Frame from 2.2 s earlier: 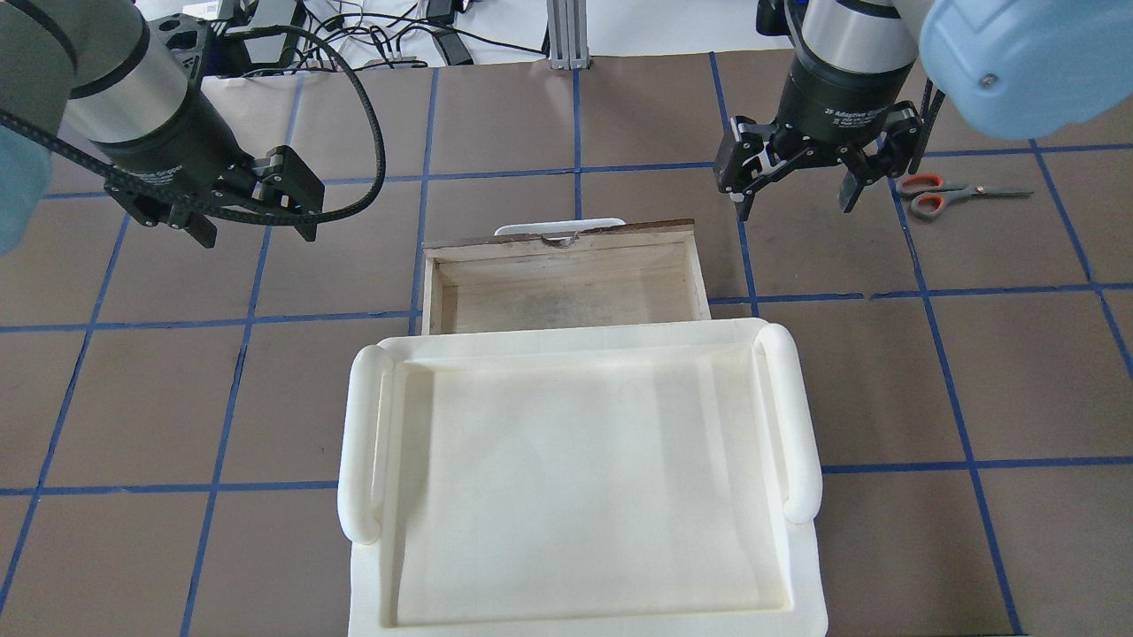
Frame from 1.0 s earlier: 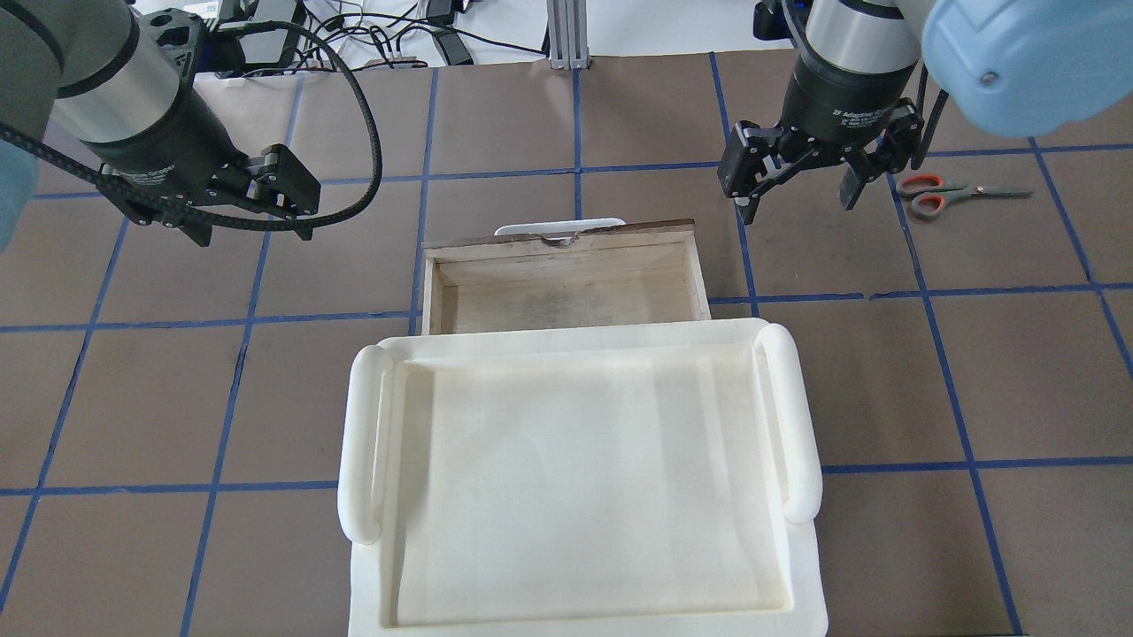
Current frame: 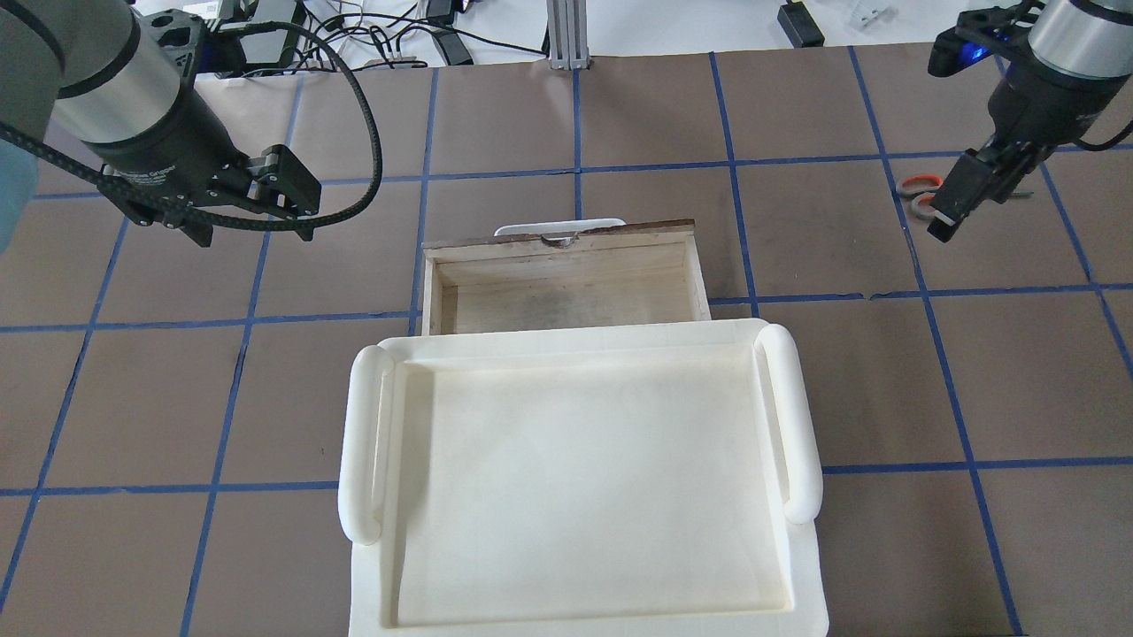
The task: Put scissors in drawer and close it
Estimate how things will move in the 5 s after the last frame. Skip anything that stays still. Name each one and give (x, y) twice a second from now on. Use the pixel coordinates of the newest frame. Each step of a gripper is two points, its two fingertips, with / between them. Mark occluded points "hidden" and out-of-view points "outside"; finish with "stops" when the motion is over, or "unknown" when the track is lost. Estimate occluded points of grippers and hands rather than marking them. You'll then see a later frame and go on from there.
orange and grey scissors: (958, 195) (958, 195) (958, 195) (958, 195) (958, 195) (958, 195) (958, 196) (959, 200) (966, 193) (973, 185) (969, 160)
robot's left gripper: (215, 239)/(308, 233) (216, 238)/(309, 233) (219, 240)/(311, 233) (218, 240)/(311, 234) (218, 240)/(310, 235) (215, 245)/(308, 239) (218, 251)/(311, 245) (222, 251)/(314, 245) (228, 249)/(319, 241) (237, 252)/(328, 242) (236, 252)/(328, 242)
robot's right gripper: (937, 230)/(993, 194) (986, 234)/(1011, 190) (1007, 228)/(1017, 179) (993, 222)/(986, 171) (991, 211)/(979, 162) (985, 216)/(973, 169) (976, 220)/(967, 176) (973, 211)/(967, 181) (971, 206)/(967, 187) (982, 194)/(978, 175) (988, 167)/(983, 147)

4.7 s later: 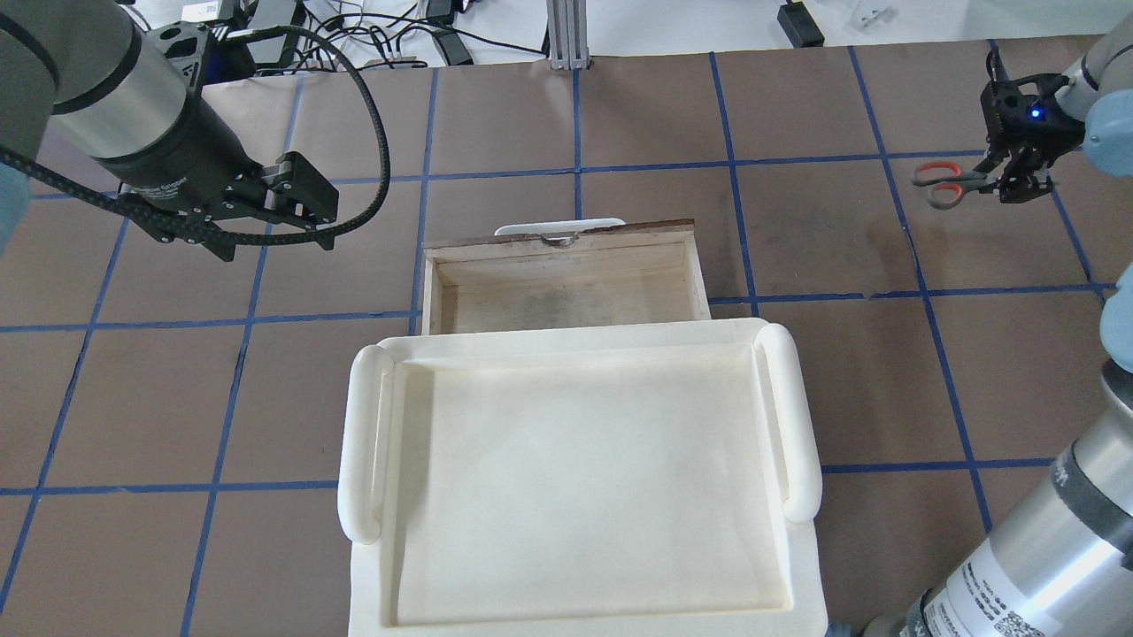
orange and grey scissors: (975, 182) (958, 153) (896, 142) (792, 175) (712, 211) (631, 248) (551, 284) (550, 295) (550, 306) stops
robot's left gripper: (237, 252)/(329, 242) (239, 251)/(330, 240) (245, 250)/(333, 241) (242, 255)/(330, 247) (243, 262)/(330, 254) (215, 257)/(305, 258) (214, 259)/(303, 262) (216, 254)/(305, 255) (217, 229)/(306, 231) (223, 197)/(310, 198) (256, 177)/(341, 176)
robot's right gripper: (989, 187)/(985, 168) (977, 156)/(972, 135) (921, 149)/(915, 126) (808, 187)/(803, 161) (689, 238)/(687, 213) (585, 280)/(586, 255) (558, 296)/(559, 273) (558, 308)/(559, 285) (559, 313)/(560, 289) (558, 322)/(561, 268) (596, 271)/(606, 203)

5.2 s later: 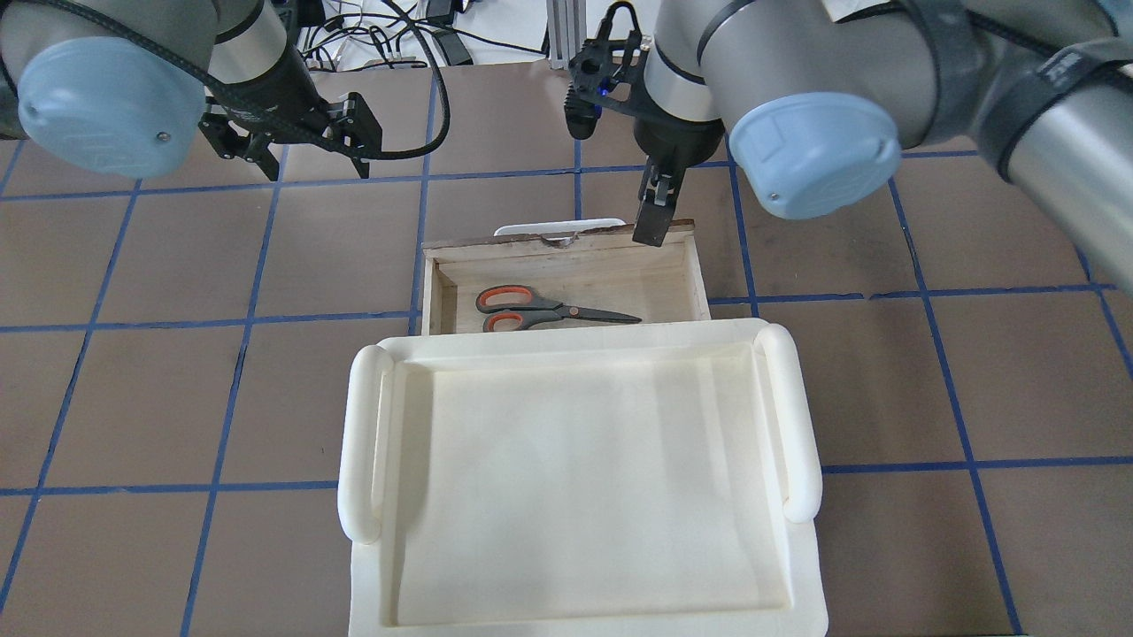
orange and grey scissors: (551, 311) (551, 311) (551, 311) (551, 311) (551, 311) (551, 311) (549, 316) (546, 322) (544, 327) (542, 331) (540, 336)
wooden drawer with white handle: (565, 294) (565, 294) (565, 294) (565, 294) (565, 294) (565, 294) (563, 298) (562, 302) (561, 307) (560, 312) (560, 316)
robot's left gripper: (281, 173)/(364, 171) (362, 181)/(438, 175) (422, 192)/(493, 185) (457, 201)/(525, 194) (465, 219)/(531, 213) (470, 234)/(535, 228) (469, 244)/(534, 238) (465, 249)/(531, 244) (461, 254)/(528, 249) (457, 261)/(526, 256) (454, 268)/(523, 264)
robot's right gripper: (646, 239)/(663, 169) (770, 192)/(824, 131) (780, 167)/(867, 136) (780, 179)/(877, 166) (788, 208)/(889, 202) (789, 197)/(890, 191) (791, 190)/(891, 184) stops

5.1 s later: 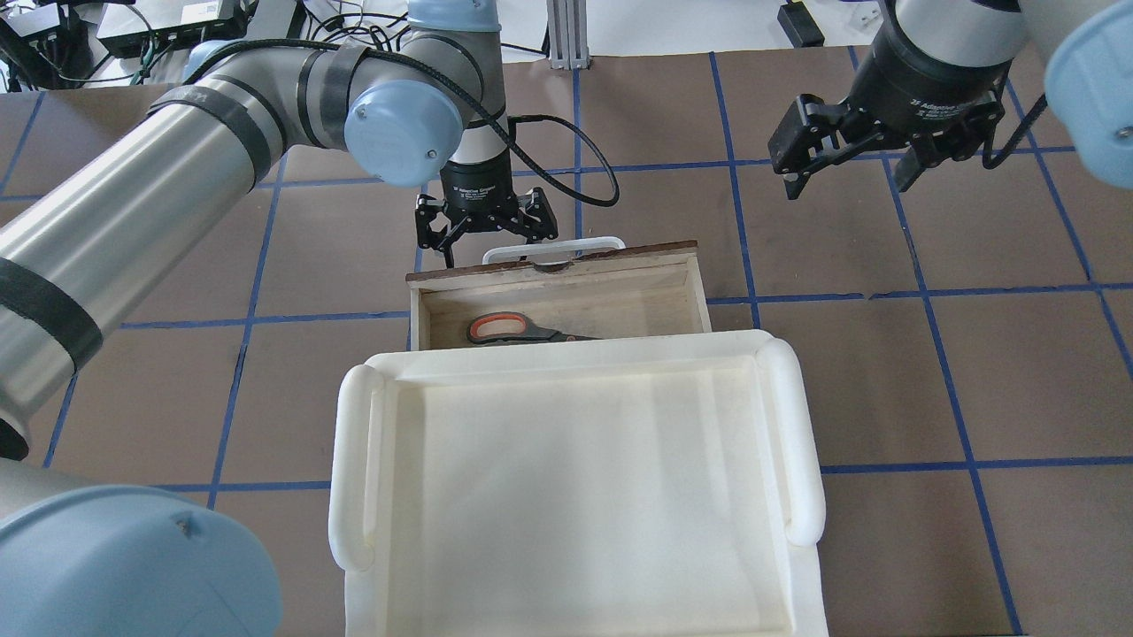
wooden drawer with white handle: (559, 317) (562, 317) (563, 317) (563, 317) (563, 317) (563, 320) (563, 326) (563, 337) (567, 354) (569, 370) (571, 386)
robot's left gripper: (454, 268)/(523, 264) (454, 254)/(522, 249) (462, 242)/(530, 235) (469, 253)/(536, 240) (468, 262)/(534, 248) (466, 271)/(533, 256) (466, 276)/(533, 260) (463, 287)/(532, 272) (459, 305)/(529, 291) (469, 327)/(539, 316) (467, 340)/(538, 331)

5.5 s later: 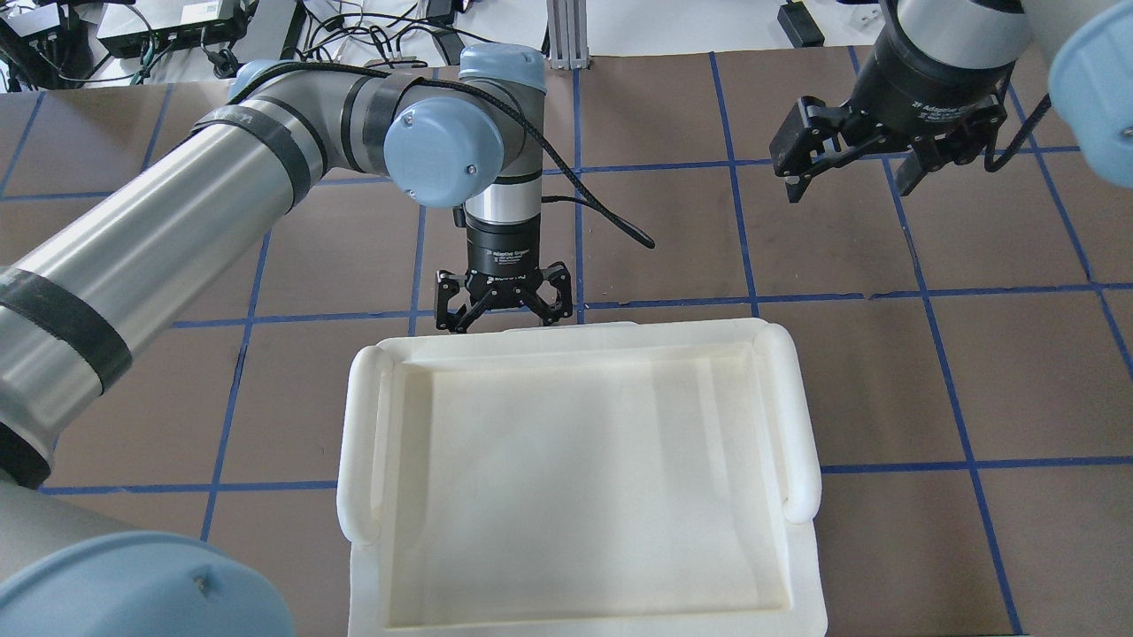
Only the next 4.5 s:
robot's left gripper: (466, 357)/(539, 349) (464, 363)/(537, 357) (464, 366)/(537, 359) (464, 367)/(537, 361) (463, 370)/(537, 365) (462, 346)/(536, 339) (458, 255)/(534, 245) (370, 159)/(453, 152) (236, 113)/(327, 110) (222, 142)/(312, 139)

